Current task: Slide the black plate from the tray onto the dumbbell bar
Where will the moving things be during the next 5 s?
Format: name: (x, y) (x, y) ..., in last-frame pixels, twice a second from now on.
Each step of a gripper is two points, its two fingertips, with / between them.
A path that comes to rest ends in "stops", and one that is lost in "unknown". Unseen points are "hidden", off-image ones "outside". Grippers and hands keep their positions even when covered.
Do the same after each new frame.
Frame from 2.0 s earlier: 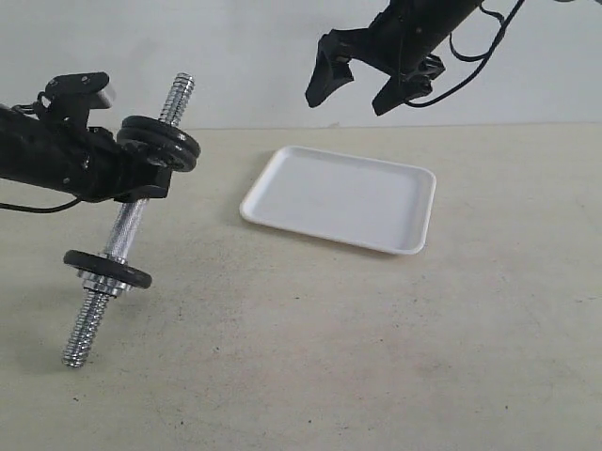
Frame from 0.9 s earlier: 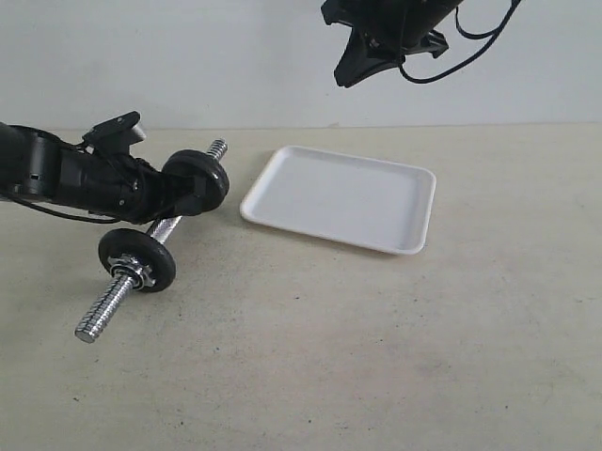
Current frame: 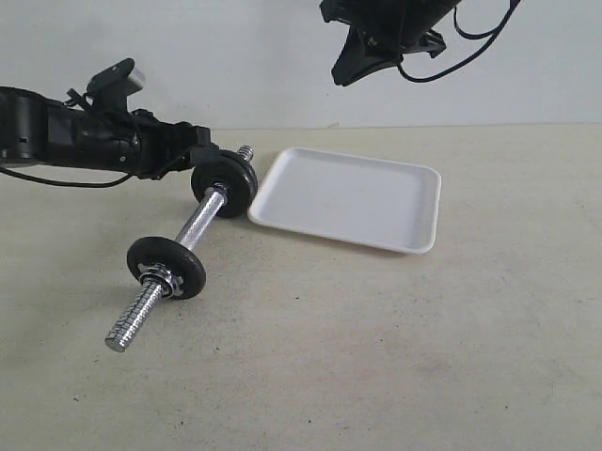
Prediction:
robot's left gripper: (193, 164)/(221, 158) (179, 56)/(208, 56) outside outside outside outside outside stops
robot's right gripper: (335, 83)/(336, 83) outside outside outside outside outside outside outside outside outside outside

